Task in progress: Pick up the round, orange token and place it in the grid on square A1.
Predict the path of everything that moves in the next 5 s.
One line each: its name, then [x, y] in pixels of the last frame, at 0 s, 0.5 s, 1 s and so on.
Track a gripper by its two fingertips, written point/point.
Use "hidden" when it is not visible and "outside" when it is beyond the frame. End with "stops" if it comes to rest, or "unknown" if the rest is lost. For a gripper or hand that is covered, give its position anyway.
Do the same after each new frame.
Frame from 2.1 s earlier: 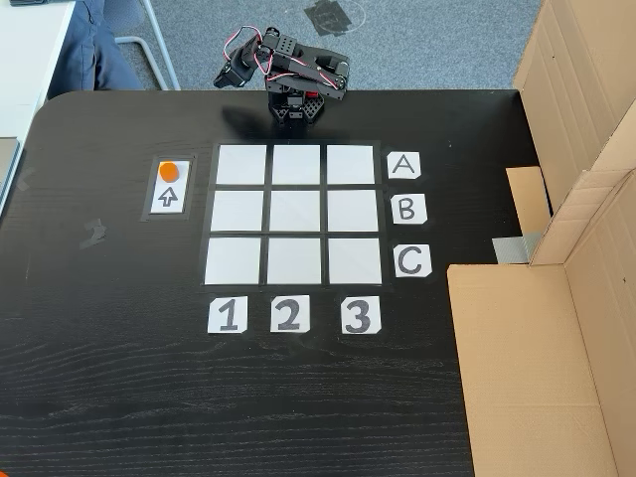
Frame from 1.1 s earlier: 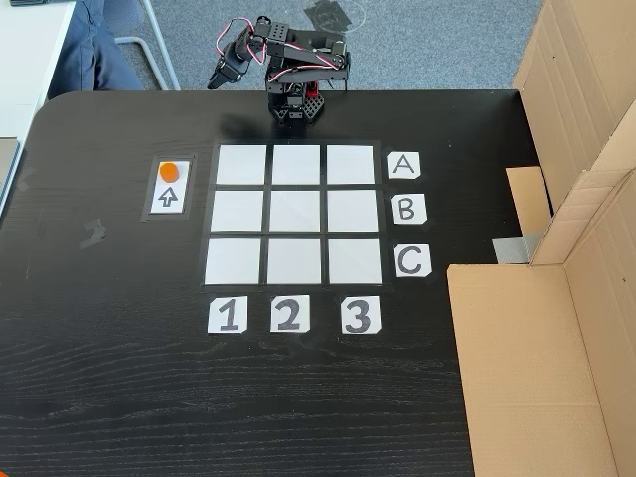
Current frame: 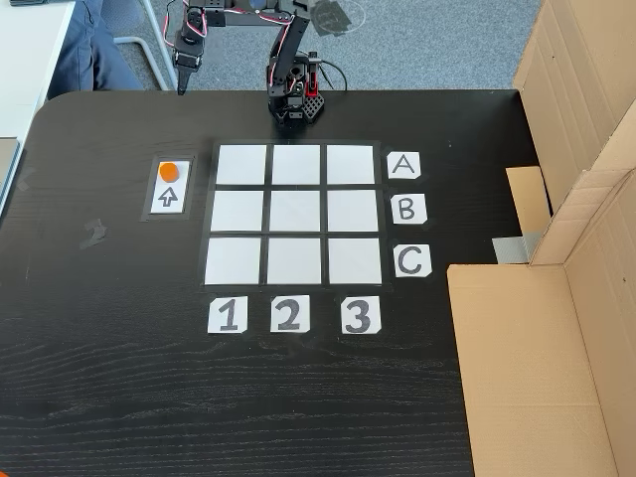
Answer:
round orange token: [169, 172] [169, 172] [169, 172] [169, 172] [169, 172] [169, 172] [169, 172] [169, 173] [154, 152] [154, 118] [186, 113]
gripper: [182, 80]/[180, 92] [167, 104]/[165, 117] [156, 129]/[155, 148] [158, 148]/[159, 170] [163, 162]/[165, 184] [169, 168]/[172, 191] [170, 170]/[173, 188] [171, 171]/[173, 182] [157, 156]/[158, 167] [152, 115]/[153, 125] [192, 108]/[195, 118]

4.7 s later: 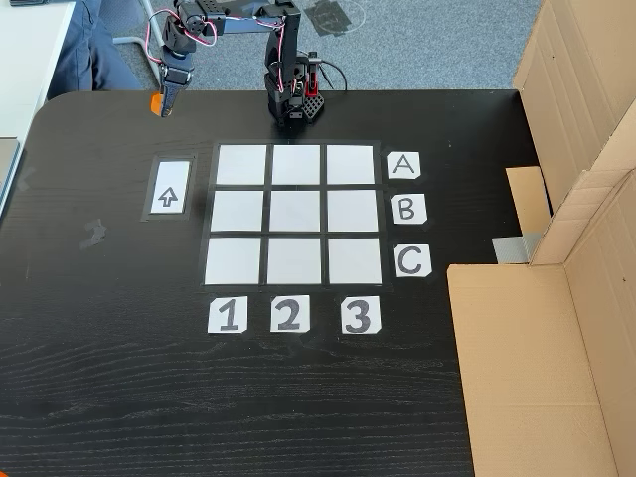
round orange token: [161, 104] [202, 118] [236, 132] [237, 145] [240, 153] stops
gripper: [163, 105]/[164, 115] [209, 115]/[214, 125] [236, 132]/[242, 141] [236, 145]/[243, 154] [238, 153]/[245, 163] [241, 155]/[248, 164] [238, 155]/[244, 164] [238, 155]/[242, 165] [239, 155]/[245, 169] [239, 154]/[249, 176] [230, 146]/[235, 169]

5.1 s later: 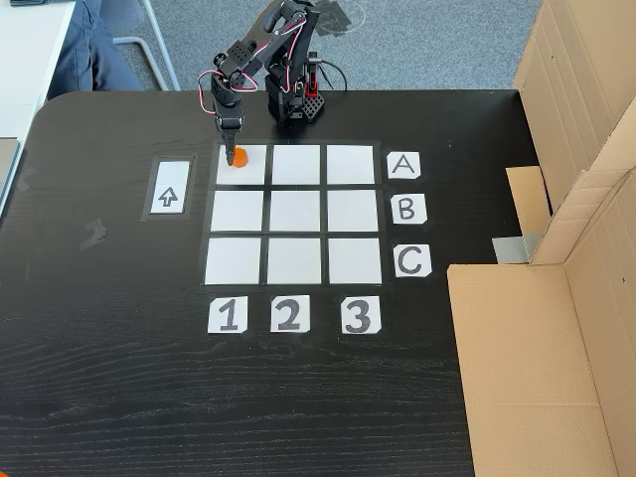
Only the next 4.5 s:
gripper: [226, 144]/[230, 167] [188, 120]/[188, 140] [167, 74]/[163, 91] [184, 44]/[177, 57] [205, 55]/[201, 61] [213, 76]/[212, 79] [215, 83]/[215, 83] stops

